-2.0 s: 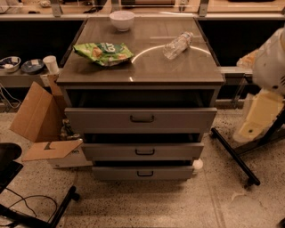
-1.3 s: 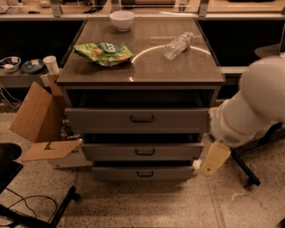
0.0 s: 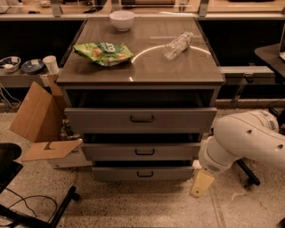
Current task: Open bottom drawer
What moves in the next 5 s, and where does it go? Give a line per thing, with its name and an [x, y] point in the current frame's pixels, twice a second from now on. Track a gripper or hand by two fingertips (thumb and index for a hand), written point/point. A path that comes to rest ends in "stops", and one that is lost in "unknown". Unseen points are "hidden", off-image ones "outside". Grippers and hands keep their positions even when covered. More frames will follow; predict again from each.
robot gripper with yellow fingers: [195, 196]/[201, 144] [193, 204]/[197, 156] [190, 208]/[192, 164] [187, 210]/[188, 168] [183, 211]/[185, 170] [176, 206]/[178, 168] [172, 202]/[174, 167] [169, 198]/[172, 165] [166, 194]/[170, 164] [164, 189]/[168, 165] [166, 181]/[167, 173]

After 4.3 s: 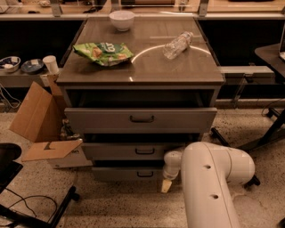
grey drawer with black handle: [143, 171] [143, 171] [143, 174] stops
robot gripper with yellow fingers: [164, 192]/[169, 163] [165, 184]/[167, 170] [166, 183]/[168, 175] [166, 184]/[168, 177] [166, 184]/[167, 177] [165, 186]/[168, 175] [163, 193]/[168, 167] [165, 196]/[170, 166] [171, 202]/[174, 169] [175, 201]/[176, 190] [178, 210]/[179, 200]

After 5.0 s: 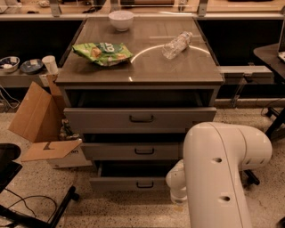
grey drawer with black handle: [143, 176] [143, 176] [143, 176] [143, 176] [143, 177] [143, 179] [143, 181] [143, 184] [143, 186] stops
robot gripper with yellow fingers: [178, 210]/[179, 200] [175, 210]/[177, 190] [173, 209]/[176, 175] [171, 206]/[174, 172] [171, 203]/[174, 175] [173, 202]/[176, 180] [175, 200]/[177, 186] [176, 203]/[178, 192] [177, 204]/[179, 196] [179, 205]/[180, 197] [180, 207]/[182, 199]

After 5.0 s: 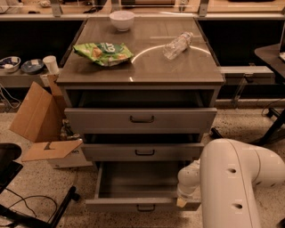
grey drawer with black handle: [143, 187] [143, 189] [143, 190] [143, 192] [143, 195] stops
robot gripper with yellow fingers: [180, 207]/[182, 199] [181, 210]/[182, 201] [181, 213]/[183, 204] [182, 216]/[184, 208] [183, 222]/[185, 213] [183, 222]/[185, 213] [183, 222]/[185, 213] [183, 223]/[185, 210] [181, 226]/[186, 199] [188, 226]/[193, 202] outside

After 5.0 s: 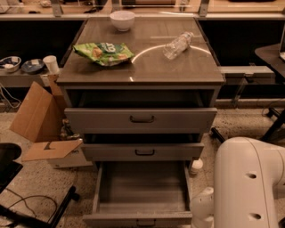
robot gripper with yellow fingers: outside outside outside outside outside outside [184, 226]/[187, 213] [184, 226]/[186, 210] [184, 226]/[185, 214] [184, 226]/[185, 217] [185, 226]/[186, 225]
human hand: outside outside outside outside [283, 60]/[281, 63] [283, 59]/[281, 62] [283, 55]/[280, 57] [283, 54]/[277, 56] stops

